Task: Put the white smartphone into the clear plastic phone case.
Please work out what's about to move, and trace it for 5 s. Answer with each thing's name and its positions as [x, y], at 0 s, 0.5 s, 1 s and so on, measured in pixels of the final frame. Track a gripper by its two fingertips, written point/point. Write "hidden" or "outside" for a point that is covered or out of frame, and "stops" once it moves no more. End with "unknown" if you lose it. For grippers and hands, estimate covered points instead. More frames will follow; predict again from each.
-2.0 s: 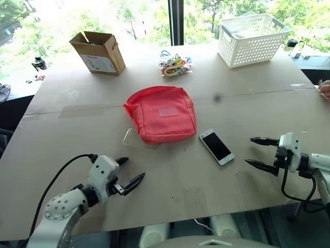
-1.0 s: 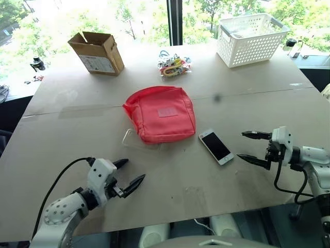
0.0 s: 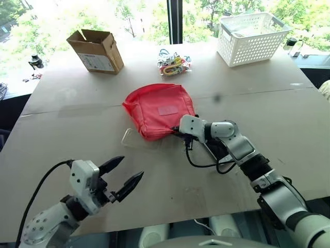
red fabric pouch: [160, 111] [181, 97] [258, 87] [281, 88] [285, 91] [290, 93] [291, 93] [288, 93] [286, 92] [282, 92] [279, 92]
clear plastic phone case: [141, 140] [143, 140] [141, 140] [143, 140] [145, 139] [167, 147] [181, 152] [182, 153] stops
white smartphone: [217, 147] [217, 147] [215, 147] [217, 147] [218, 148] [222, 148] [223, 148] [221, 148] [219, 147] [217, 142] [216, 139]
left gripper: [124, 157]/[144, 172] [127, 132]/[148, 146] [156, 113]/[175, 132] [151, 129]/[166, 149] [141, 136]/[149, 152] [175, 152]/[177, 157] [186, 152]/[188, 159] [173, 141]/[177, 157] [160, 131]/[167, 154] [163, 133]/[168, 158] [163, 135]/[168, 160]
right gripper: [171, 128]/[172, 133] [194, 110]/[195, 115] [249, 103]/[248, 108] [247, 90]/[236, 105] [212, 118]/[208, 143] [210, 124]/[208, 150] [219, 131]/[215, 156] [223, 137]/[215, 159] [227, 143]/[214, 162] [227, 138]/[215, 155] [226, 136]/[216, 151]

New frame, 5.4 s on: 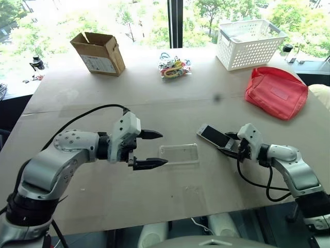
red fabric pouch: [277, 92] [279, 90] [280, 89] [281, 89] [283, 89] [283, 89] [280, 92] [280, 92] [282, 90] stops
clear plastic phone case: [179, 154] [179, 154] [179, 155] [179, 155] [179, 156] [179, 156] [179, 156] [179, 156] [179, 156] [180, 156] [190, 154]
white smartphone: [215, 137] [213, 138] [206, 141] [200, 146] [195, 152] [195, 152] [195, 153] [195, 153] [195, 153] [196, 153] [198, 152]
left gripper: [163, 136]/[168, 161] [162, 133]/[169, 157] [164, 133]/[170, 151] [173, 141]/[176, 152] [181, 150]/[181, 152] [185, 152]/[185, 154] [184, 152]/[184, 154] [183, 150]/[183, 152] [175, 140]/[175, 142] [161, 148]/[161, 150] [174, 149]/[174, 151]
right gripper: [224, 134]/[217, 148] [222, 133]/[216, 149] [214, 133]/[211, 152] [207, 137]/[207, 157] [200, 141]/[203, 161] [200, 141]/[203, 162] [197, 139]/[202, 163] [217, 142]/[219, 150] [219, 147]/[219, 150] stops

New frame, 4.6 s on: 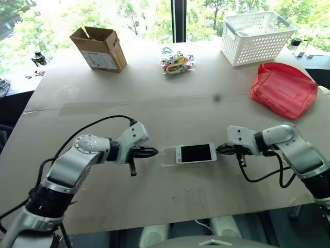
clear plastic phone case: [180, 156] [192, 153] [200, 151] stops
left gripper: [158, 151]/[158, 153] [178, 149]/[178, 151] [192, 148]/[192, 150] [176, 146]/[176, 148] [180, 150]/[180, 152] [180, 151]/[180, 153] [180, 151]/[180, 153] [179, 151]/[179, 153] [181, 149]/[181, 151] [193, 147]/[193, 149] [194, 148]/[194, 150]
right gripper: [216, 150]/[216, 152] [218, 149]/[218, 151] [219, 148]/[220, 150] [224, 149]/[224, 152] [221, 152]/[221, 154] [223, 151]/[223, 153] [222, 150]/[222, 153] [219, 150]/[220, 153] [221, 151]/[221, 153] [220, 145]/[220, 148] [216, 146]/[217, 149]

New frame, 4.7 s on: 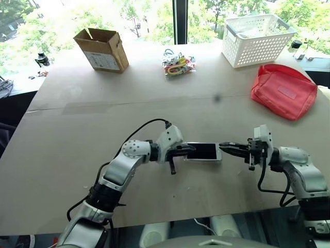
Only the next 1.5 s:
red fabric pouch: [285, 91] [281, 93] [277, 95] [276, 94]
left gripper: [195, 148]/[195, 150] [194, 148]/[194, 150] [192, 148]/[192, 150] [191, 137]/[193, 143]
right gripper: [219, 144]/[219, 147] [215, 147]/[215, 150] [211, 149]/[212, 152] [211, 144]/[209, 155]

